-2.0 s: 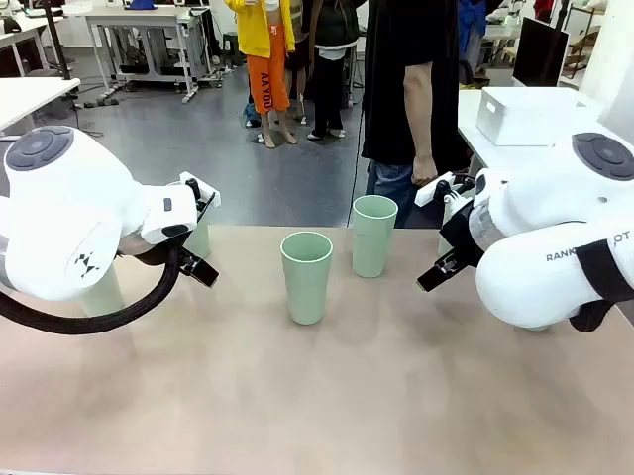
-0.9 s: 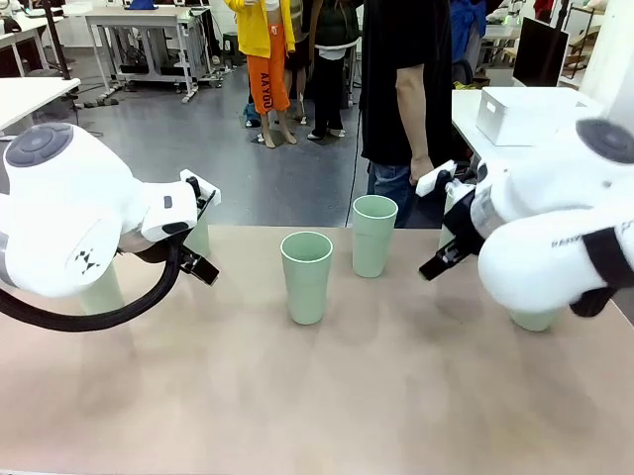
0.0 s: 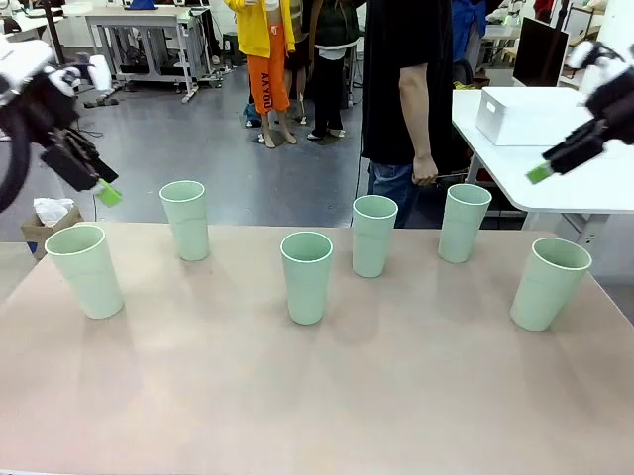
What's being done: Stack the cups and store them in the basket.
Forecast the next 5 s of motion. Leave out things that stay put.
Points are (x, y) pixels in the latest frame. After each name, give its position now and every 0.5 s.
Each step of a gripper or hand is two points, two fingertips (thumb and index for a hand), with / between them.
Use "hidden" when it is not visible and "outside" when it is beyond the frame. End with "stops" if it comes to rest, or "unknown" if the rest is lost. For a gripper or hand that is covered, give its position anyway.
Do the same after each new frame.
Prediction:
hand on the left: (435, 180)/(429, 183) (437, 179)/(431, 182) (438, 179)/(432, 182) (438, 178)/(432, 181) (439, 178)/(433, 181) (439, 178)/(433, 181) (438, 177)/(432, 180) (436, 176)/(430, 178) (391, 175)/(385, 177) (336, 198)/(328, 200) (290, 210)/(283, 210)
hand on the right: outside outside outside outside outside outside outside outside outside (394, 189)/(400, 191) (378, 196)/(384, 198)
robot's left gripper: (116, 203)/(116, 180) (95, 201)/(110, 180) (80, 181)/(95, 163) (21, 167)/(39, 151) outside/(7, 147) outside/(8, 153) stops
robot's right gripper: (544, 162)/(528, 178) (563, 179)/(560, 194) (578, 167)/(575, 178) outside/(632, 148) outside outside stops

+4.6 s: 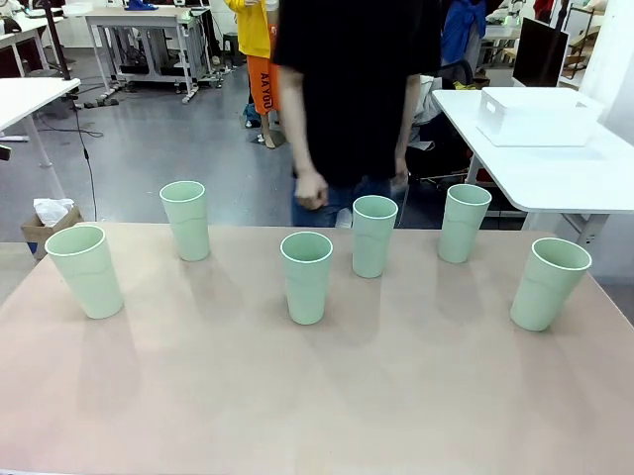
hand on the left: (325, 203)/(317, 205) (281, 212)/(274, 211) (246, 220)/(239, 217) (245, 222)/(237, 218) (246, 223)/(239, 220) (247, 223)/(240, 220) (248, 222)/(240, 218) (255, 220)/(248, 217) (258, 219)/(251, 217) (261, 219)/(253, 216) (264, 219)/(256, 216)
hand on the right: (394, 189)/(400, 191) (374, 198)/(380, 200) (358, 206)/(364, 208) (361, 205)/(367, 207) (365, 206)/(371, 208) (367, 207)/(373, 209) (366, 206)/(372, 208) (367, 208)/(373, 210) stops
robot's left gripper: outside/(8, 154) outside/(8, 154) outside/(8, 154) outside/(8, 154) outside/(8, 154) outside/(8, 154) outside/(8, 154) (1, 194)/(20, 167) (2, 228)/(28, 192) outside/(24, 190) (3, 231)/(33, 198)
robot's right gripper: outside outside outside outside outside outside outside outside (600, 179)/(613, 184) (599, 183)/(616, 195) (591, 195)/(611, 210)

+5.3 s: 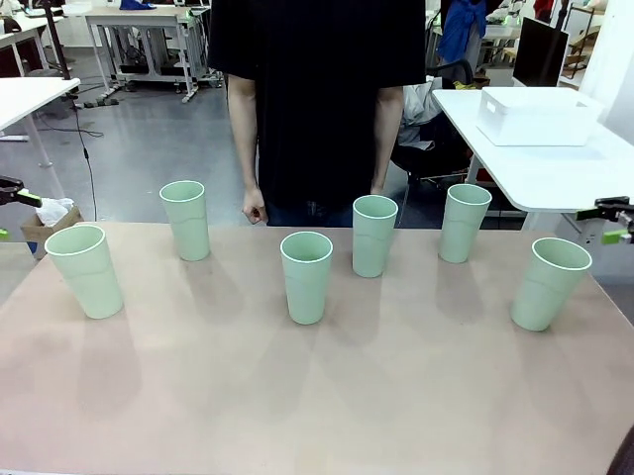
robot's left gripper: (9, 237)/(40, 205) (9, 247)/(41, 215) (14, 253)/(46, 222) (21, 258)/(53, 227) (30, 265)/(62, 235) (32, 268)/(65, 238) (36, 268)/(68, 236) (38, 270)/(70, 238) (48, 280)/(80, 249) (50, 283)/(81, 251) (58, 281)/(86, 248)
robot's right gripper: (576, 220)/(603, 241) (579, 249)/(612, 274) (579, 254)/(611, 279) (573, 256)/(603, 281) (557, 261)/(583, 285) (551, 262)/(578, 286) (543, 263)/(571, 289) (538, 270)/(568, 297) stops

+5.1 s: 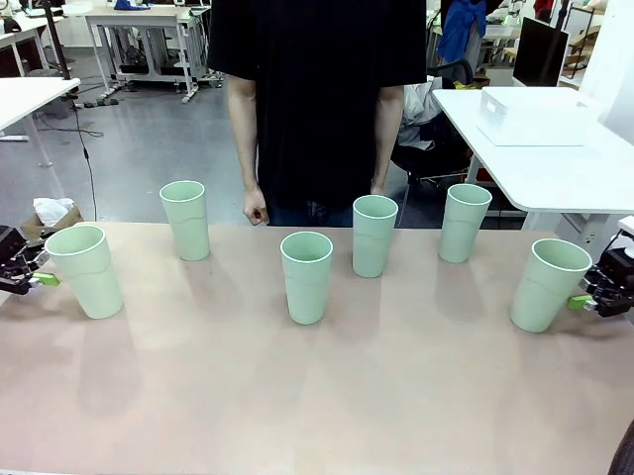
robot's left gripper: (59, 281)/(87, 248) (61, 285)/(89, 252) (71, 287)/(98, 253) (76, 292)/(103, 257) (83, 296)/(109, 261) (89, 299)/(115, 264) (94, 304)/(119, 269) (93, 298)/(117, 264) (92, 293)/(118, 260) (97, 289)/(117, 263) (100, 283)/(116, 262)
robot's right gripper: (537, 274)/(569, 302) (537, 274)/(570, 303) (535, 275)/(568, 303) (532, 275)/(565, 304) (526, 277)/(559, 306) (522, 276)/(553, 305) (515, 274)/(544, 303) (513, 273)/(543, 302) (514, 272)/(543, 302) (514, 277)/(537, 299) (516, 280)/(533, 297)

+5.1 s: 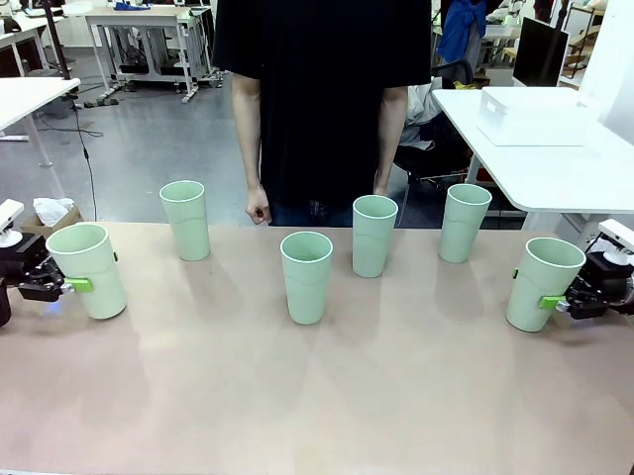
light green cup: (88, 269) (92, 255) (103, 229) (125, 218) (144, 222) (152, 230) stops
light green cup: (543, 284) (538, 268) (526, 243) (493, 232) (478, 225) stops
light green cup: (186, 221) (186, 221) (186, 221) (186, 221) (186, 221) (186, 221) (186, 221) (183, 198) (175, 140) (167, 82) (147, 47)
light green cup: (463, 223) (463, 223) (463, 223) (463, 223) (463, 223) (463, 223) (463, 223) (466, 199) (473, 141) (481, 83) (492, 50)
hand on the left: (269, 221)/(262, 216) (269, 221)/(261, 216) (268, 221)/(261, 217) (269, 221)/(261, 216) (269, 221)/(262, 216) (269, 221)/(261, 216) (267, 219)/(258, 214) (255, 188)/(237, 186) (230, 123)/(194, 125) (206, 59)/(151, 64) (182, 20)/(107, 22)
hand on the right: (373, 210)/(379, 212) (373, 210)/(379, 212) (372, 210)/(378, 212) (372, 210)/(378, 212) (372, 210)/(378, 212) (372, 210)/(378, 212) (374, 209)/(381, 212) (388, 182)/(404, 186) (416, 121)/(451, 123) (444, 60)/(498, 60) (467, 22)/(530, 17)
robot's left gripper: (92, 287)/(116, 259) (93, 285)/(117, 258) (109, 245)/(132, 215) (137, 241)/(160, 207) (157, 237)/(177, 203) (162, 247)/(182, 213) stops
robot's right gripper: (514, 276)/(540, 301) (514, 275)/(539, 300) (495, 234)/(520, 260) (457, 227)/(477, 254) (446, 214)/(463, 241) stops

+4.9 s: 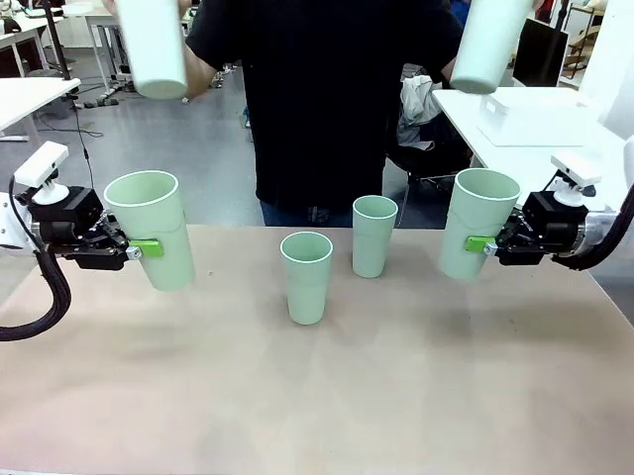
light green cup: (152, 35) (129, 97) (136, 176) (140, 199) stops
light green cup: (490, 33) (499, 119) (488, 173) (487, 193) stops
light green cup: (306, 277) (306, 277) (306, 277) (306, 277) (306, 277) (305, 251) (229, 199) (152, 147) (124, 136) (127, 154) (129, 165)
light green cup: (373, 236) (373, 236) (373, 236) (373, 236) (373, 236) (382, 140) (432, 142) (481, 145) (500, 150) (499, 158) (498, 162)
hand on the left: (185, 8)/(114, 12) (168, 67)/(81, 64) (175, 146)/(82, 137) (254, 117)/(180, 95) (332, 232)/(316, 248) (325, 209)/(309, 231) (257, 156)/(205, 163) (190, 104)/(101, 95) (190, 113)/(114, 102) (237, 163)/(206, 159) (247, 217)/(239, 214)
hand on the right: (468, 5)/(530, 8) (464, 88)/(531, 53) (456, 147)/(515, 140) (408, 118)/(475, 91) (364, 194)/(364, 227) (389, 87)/(384, 100) (422, 99)/(451, 100) (455, 110)/(518, 99) (446, 142)/(505, 133) (411, 187)/(438, 190) (375, 210)/(380, 214)

